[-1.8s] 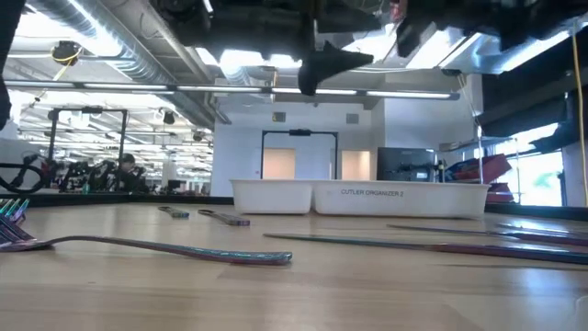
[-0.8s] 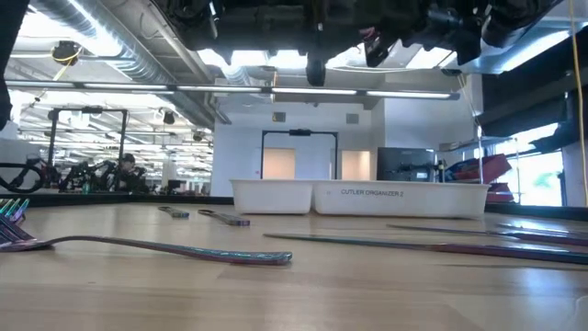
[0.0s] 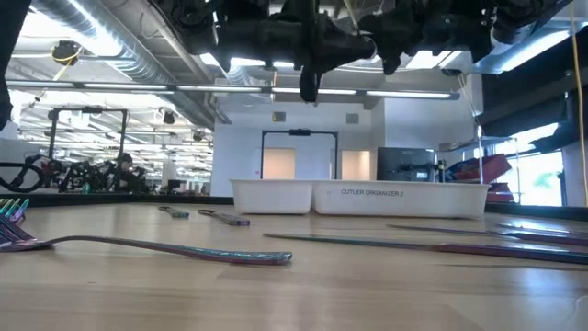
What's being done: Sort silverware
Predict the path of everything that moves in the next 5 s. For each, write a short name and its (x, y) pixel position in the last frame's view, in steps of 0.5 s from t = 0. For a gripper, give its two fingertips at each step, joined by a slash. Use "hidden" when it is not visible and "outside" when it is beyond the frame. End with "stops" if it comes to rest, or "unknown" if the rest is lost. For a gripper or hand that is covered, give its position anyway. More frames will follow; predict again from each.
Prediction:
iridescent utensil: (354, 20) (341, 88) (340, 119) (340, 150) hidden hidden hidden hidden hidden hidden hidden
robot's left gripper: (370, 52)/(370, 52) (336, 119)/(336, 119) (325, 178)/(325, 178) (321, 182)/(321, 182) (315, 181)/(318, 183) (332, 144)/(339, 142) (301, 117)/(309, 110) (283, 124)/(289, 114) (275, 137)/(278, 129) (274, 139)/(276, 132) (274, 140)/(276, 133)
robot's right gripper: (356, 27)/(352, 38) (384, 62)/(385, 69) (407, 82)/(410, 87) (409, 85)/(411, 90) (410, 88)/(413, 93) (395, 112)/(399, 114) (373, 146)/(374, 146) (378, 175)/(378, 175) (357, 195)/(357, 195) (349, 204)/(349, 204) (330, 191)/(330, 191)

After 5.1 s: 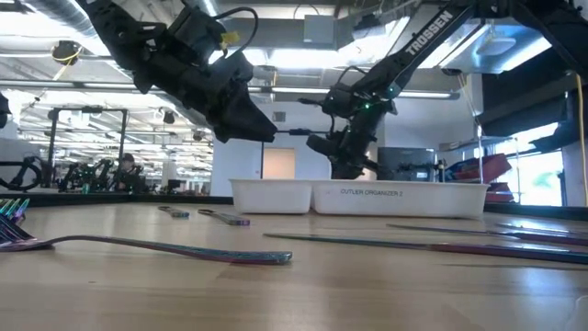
robot's left gripper: (274, 140)/(275, 133) (274, 140)/(276, 133) (274, 140)/(276, 133) (274, 140)/(276, 134) (273, 140)/(275, 134) (272, 142)/(274, 136) (272, 143)/(274, 138) (265, 152)/(266, 148) (237, 167)/(218, 172) (205, 145)/(175, 146) (158, 202)/(103, 205)
robot's right gripper: (331, 191)/(331, 191) (343, 187)/(343, 187) (341, 200)/(341, 200) (328, 195)/(328, 195) (331, 190)/(331, 190) (327, 202)/(327, 202) (314, 198)/(314, 198) (305, 127)/(305, 127) (306, 41)/(306, 41) (360, 95)/(359, 97) (357, 125)/(357, 126)

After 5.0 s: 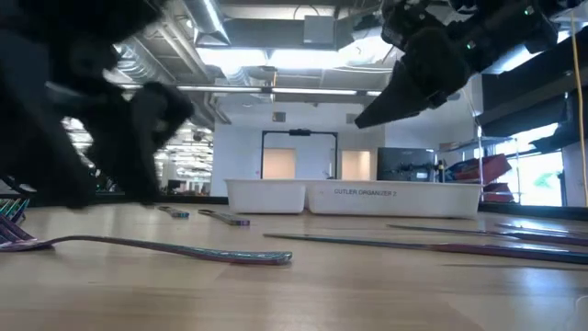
iridescent fork: (140, 245) (136, 247) (174, 228) (240, 193) (306, 159) (336, 166) hidden hidden hidden hidden hidden
robot's left gripper: (158, 202)/(103, 205) (109, 259)/(82, 263) (175, 222)/(175, 222) (311, 126)/(311, 126) (346, 140)/(346, 140) (374, 164)/(374, 164) (367, 187)/(367, 187) (371, 170)/(371, 170) (356, 177)/(356, 177) stops
robot's right gripper: (357, 125)/(357, 126) (360, 130)/(361, 130) (404, 72)/(404, 73) (440, 64)/(441, 64) (440, 84)/(440, 84) (443, 102)/(443, 102) stops

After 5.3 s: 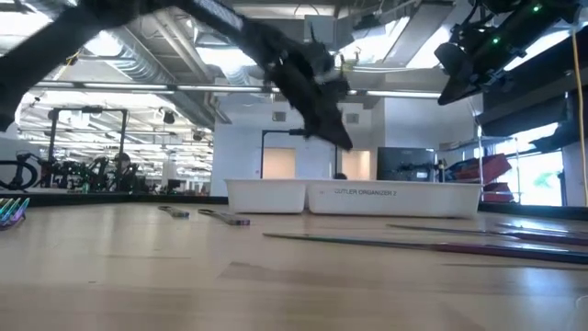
iridescent fork: (9, 215) (9, 215) (9, 215) (9, 215) (9, 215) (7, 213) (10, 208) (20, 205) hidden hidden hidden
iridescent fork: (11, 211) (11, 211) (11, 211) (11, 211) (11, 211) (8, 212) (5, 213) (10, 213) (20, 214) (31, 216) (33, 216)
robot's left gripper: (349, 150)/(350, 150) (266, 150)/(266, 150) (85, 170)/(86, 170) (16, 170)/(37, 171) outside outside outside (3, 221)/(4, 221) (157, 125)/(157, 125) outside outside
robot's right gripper: (439, 104)/(439, 104) (424, 98)/(425, 98) (413, 127)/(413, 127) (393, 142)/(394, 143) (393, 144)/(393, 144) (393, 144)/(393, 144) (393, 144)/(393, 144) (393, 144)/(393, 144) (374, 92)/(374, 92) (340, 23)/(338, 27) outside/(327, 14)

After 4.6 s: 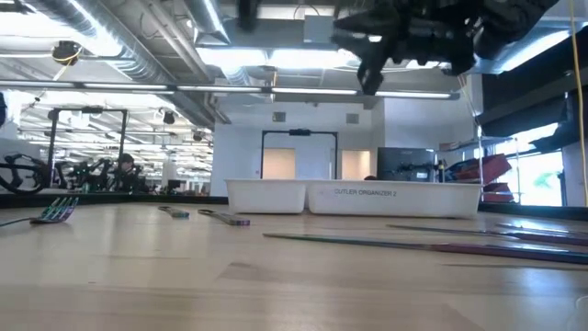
iridescent fork: hidden hidden hidden (355, 4) (351, 10) (348, 11) (347, 12) (349, 10) (353, 46) (366, 128) (370, 173)
robot's left gripper: outside outside outside outside outside outside outside (348, 4)/outside (332, 23)/outside (245, 136)/(244, 97) (221, 134)/(223, 105)
robot's right gripper: (334, 25)/(330, 35) outside/(327, 15) outside/(330, 21) outside/(332, 2) outside/(330, 5) outside outside outside (347, 58)/(347, 58) (359, 141)/(359, 141) (369, 177)/(369, 177)

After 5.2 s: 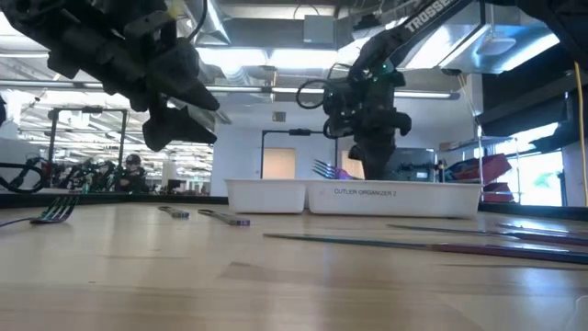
iridescent fork: (33, 216) (33, 216) (33, 216) (32, 216) (29, 216) (28, 216) (25, 217) (195, 131) (306, 130) (345, 174) hidden
robot's left gripper: (216, 140)/(219, 111) (210, 145)/(212, 115) (154, 159)/(144, 135) (65, 188)/outside (69, 224)/outside (44, 227)/(13, 229) (40, 224)/(39, 224) (161, 150)/(161, 150) (293, 139)/(293, 139) (350, 172)/(350, 172) (341, 189)/(342, 189)
robot's right gripper: (370, 185)/(369, 185) (372, 187)/(369, 189) (352, 146)/(349, 147) (355, 86)/(351, 92) (375, 108)/(371, 113) (382, 119)/(378, 124) (384, 120)/(379, 126) (388, 78)/(389, 80) (426, 62)/(429, 68) (436, 72)/(440, 78) (437, 74)/(441, 79)

